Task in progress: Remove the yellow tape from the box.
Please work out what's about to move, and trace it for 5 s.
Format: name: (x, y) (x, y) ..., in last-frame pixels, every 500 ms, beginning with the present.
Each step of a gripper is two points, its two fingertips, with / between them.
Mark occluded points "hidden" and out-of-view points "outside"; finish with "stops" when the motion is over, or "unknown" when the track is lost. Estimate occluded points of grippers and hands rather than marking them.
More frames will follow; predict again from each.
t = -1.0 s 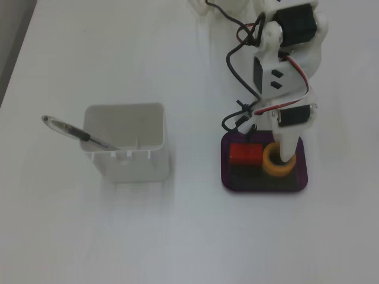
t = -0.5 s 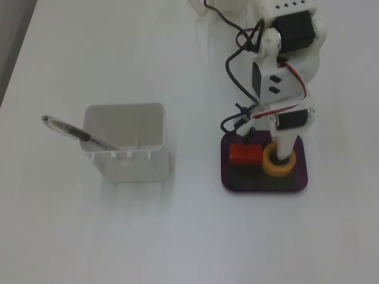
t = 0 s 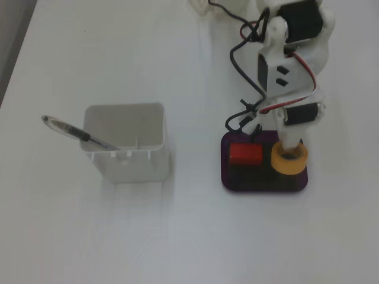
yellow tape roll: (289, 158) (285, 107) (259, 103) (246, 103) stops
gripper: (289, 143)/(289, 143) (285, 95)/(285, 96) (261, 91)/(261, 91) (243, 94)/(244, 94) (249, 71)/(255, 84) (226, 53)/(228, 55) (218, 67)/(218, 70) (219, 66)/(218, 67) stops

